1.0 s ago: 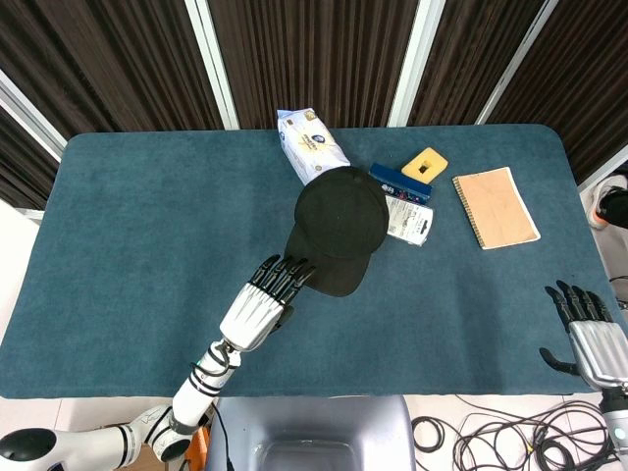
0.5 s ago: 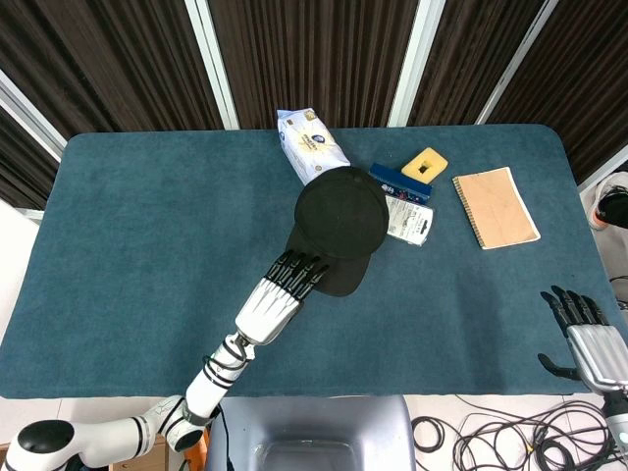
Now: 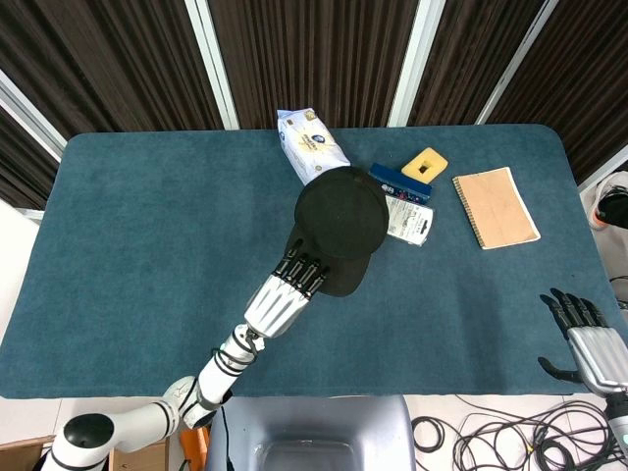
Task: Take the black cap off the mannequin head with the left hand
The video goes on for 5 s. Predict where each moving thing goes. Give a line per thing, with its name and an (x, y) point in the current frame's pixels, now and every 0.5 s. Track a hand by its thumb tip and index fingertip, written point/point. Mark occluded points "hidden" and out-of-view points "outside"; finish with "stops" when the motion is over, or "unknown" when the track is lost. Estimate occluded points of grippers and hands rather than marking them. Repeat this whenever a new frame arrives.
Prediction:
black cap: (337, 229) (337, 229) (336, 231) (341, 231) (340, 228) (332, 205) (300, 174) (228, 194) (223, 247) (224, 275) (226, 282)
left robot hand: (312, 286)/(329, 269) (320, 278)/(337, 272) (323, 277)/(339, 277) (327, 279)/(343, 282) (325, 276)/(342, 278) (302, 256)/(318, 258) (258, 229)/(272, 230) (201, 244)/(213, 245) (212, 282)/(222, 276) (223, 314)/(236, 289) (182, 356)/(201, 303)
right robot hand: (539, 358)/(541, 295) (538, 360)/(539, 297) (541, 361)/(542, 298) (541, 363)/(542, 299) (542, 365)/(543, 301) (542, 364)/(544, 300) (539, 365)/(540, 301) (534, 365)/(534, 302) stops

